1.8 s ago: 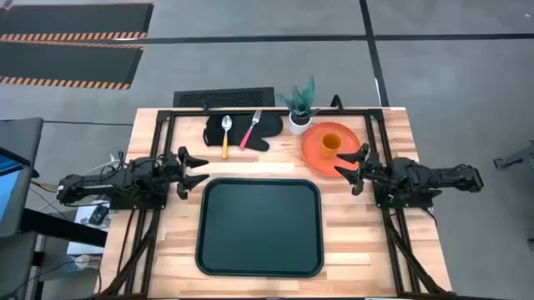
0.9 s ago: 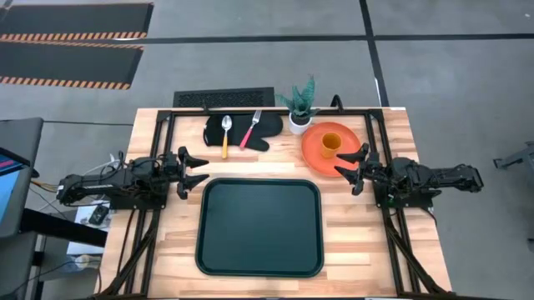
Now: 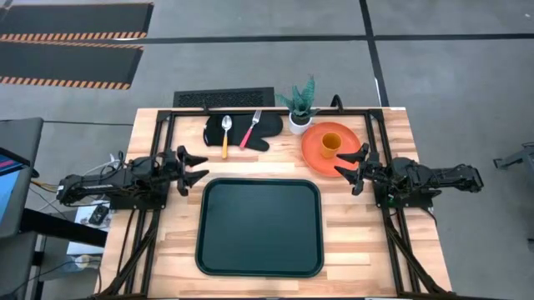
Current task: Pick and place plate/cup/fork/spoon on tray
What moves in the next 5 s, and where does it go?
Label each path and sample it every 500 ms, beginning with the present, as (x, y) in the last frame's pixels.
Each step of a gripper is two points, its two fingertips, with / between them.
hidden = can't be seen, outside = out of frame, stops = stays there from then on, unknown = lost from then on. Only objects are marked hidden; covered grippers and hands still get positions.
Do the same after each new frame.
robot's left gripper: (209, 160)/(209, 172) (202, 148)/(204, 152) (201, 146)/(201, 146) (199, 143)/(196, 143) (199, 144)/(194, 144) (201, 150)/(195, 149) (194, 142)/(186, 143) (229, 133)/(232, 137) (261, 145)/(265, 149) stops
robot's right gripper: (334, 167)/(337, 155) (334, 167)/(337, 155) (337, 163)/(339, 152) (349, 151)/(347, 143) (365, 134)/(360, 130) (353, 124)/(356, 121) (350, 113)/(359, 112) (343, 132)/(355, 133) (339, 139)/(352, 138) (337, 142)/(349, 140) (334, 142)/(342, 140)

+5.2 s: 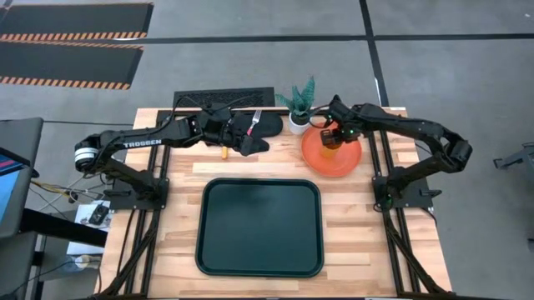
yellow-orange cup: (330, 145) (330, 143) (315, 165) (299, 187) (295, 196) (291, 193) (291, 193) (291, 193) (291, 193) (290, 192) (286, 192)
robot's left gripper: (263, 144)/(268, 147) (264, 146)/(267, 150) (259, 157)/(258, 160) (252, 149)/(253, 153) (250, 147)/(253, 152) (248, 149)/(252, 154) (265, 162)/(269, 168) (278, 171)/(283, 179) (280, 168)/(285, 178) (281, 175)/(286, 185) (279, 177)/(283, 184)
robot's right gripper: (336, 141)/(341, 140) (339, 138)/(340, 138) (322, 138)/(322, 138) (309, 179)/(309, 179) (300, 188)/(300, 188) (295, 188)/(299, 183) (307, 176)/(316, 169) (315, 171)/(323, 165) stops

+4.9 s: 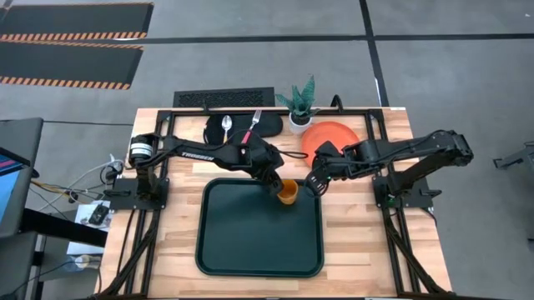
yellow-orange cup: (287, 192) (276, 191) (241, 186) (220, 186) (219, 189) stops
robot's left gripper: (279, 176)/(284, 184) (275, 177)/(275, 178) (235, 174)/(236, 174) (209, 177)/(209, 177) (211, 180)/(211, 180) (211, 178)/(211, 178) (209, 179)/(209, 179) (211, 176)/(214, 181) (212, 174)/(220, 182) (216, 175)/(223, 183) (226, 170)/(233, 177)
robot's right gripper: (315, 173)/(323, 167) (315, 173)/(323, 167) (315, 171)/(322, 165) (314, 168)/(322, 162) (313, 168)/(321, 162) (313, 167)/(321, 161) (314, 165)/(321, 159) (320, 159)/(331, 154) (337, 175)/(349, 175) (342, 172)/(353, 175) (351, 164)/(360, 170)

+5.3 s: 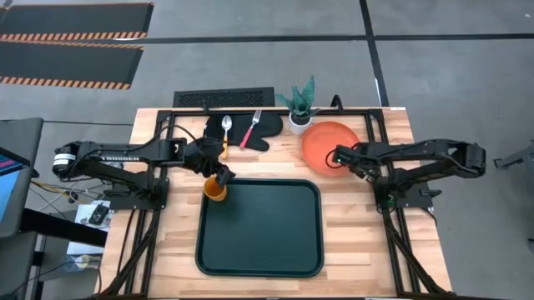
orange plate: (331, 149) (327, 149) (322, 148) (309, 148) (289, 157) (276, 157) (273, 152) (263, 160) (234, 221) (216, 249) (221, 243)
robot's left gripper: (228, 168)/(235, 174) (230, 165)/(237, 171) (237, 159)/(243, 165) (242, 149)/(247, 152) (244, 145)/(249, 147) (243, 146)/(248, 148) (244, 143)/(245, 143) (234, 154)/(234, 154) (208, 206)/(208, 206) (186, 243)/(186, 243) (192, 236)/(192, 236)
robot's right gripper: (346, 164)/(355, 170) (350, 165)/(350, 166) (346, 158)/(346, 158) (337, 155)/(337, 155) (320, 159)/(320, 159) (308, 153)/(308, 153) (305, 150)/(307, 150) (313, 141)/(322, 138) (327, 134)/(336, 130) stops

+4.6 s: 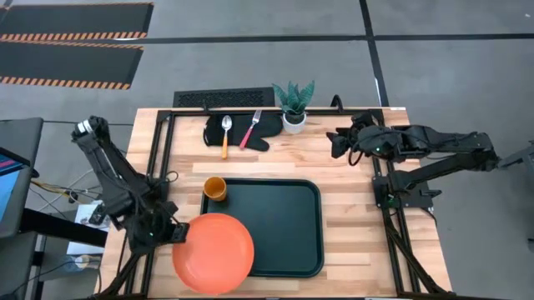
orange plate: (213, 253) (223, 241) (229, 235) (229, 237) stops
robot's left gripper: (186, 240)/(186, 240) (195, 233)/(195, 233) (202, 227)/(202, 227) (202, 226)/(205, 227) (196, 227)/(206, 228) (192, 221)/(202, 220) (181, 175)/(192, 173) (207, 140)/(218, 139) (221, 132)/(232, 134) (224, 139)/(234, 142) (227, 139)/(230, 140)
robot's right gripper: (327, 133)/(337, 129) (327, 132)/(337, 128) (327, 132)/(337, 128) (326, 132)/(336, 128) (324, 133)/(334, 129) (305, 143)/(315, 138) (292, 146)/(303, 143) (293, 144)/(303, 140) (295, 152)/(305, 148) stops

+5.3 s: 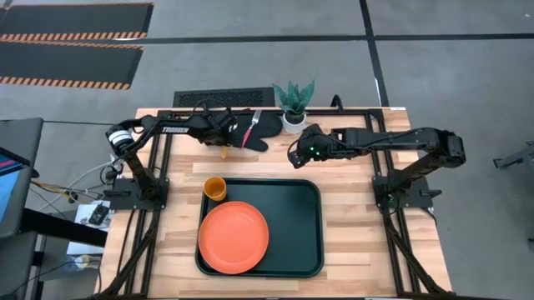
yellow-handled spoon: (225, 137) (229, 136) (232, 138) (234, 138) (235, 139) (237, 142) (239, 145) (244, 148) (254, 158) (259, 173) (260, 187)
pink-handled fork: (250, 129) (250, 129) (250, 129) (249, 129) hidden hidden (230, 133) hidden (230, 133) stops
robot's left gripper: (229, 140)/(230, 140) (234, 138)/(234, 138) (233, 138)/(233, 138) (230, 145)/(240, 147) (232, 148)/(239, 149) (236, 150)/(238, 150) (239, 156)/(242, 156) (242, 162)/(245, 162) (252, 169)/(254, 169) (264, 186)/(266, 186) (264, 209)/(266, 209)
robot's right gripper: (295, 154)/(306, 149) (296, 155)/(306, 150) (300, 158)/(310, 152) (300, 157)/(310, 152) (301, 158)/(311, 152) (301, 158)/(311, 152) (301, 158)/(311, 152) (303, 161)/(313, 155) (310, 155)/(319, 149) (311, 157)/(321, 150) (317, 160)/(327, 153)

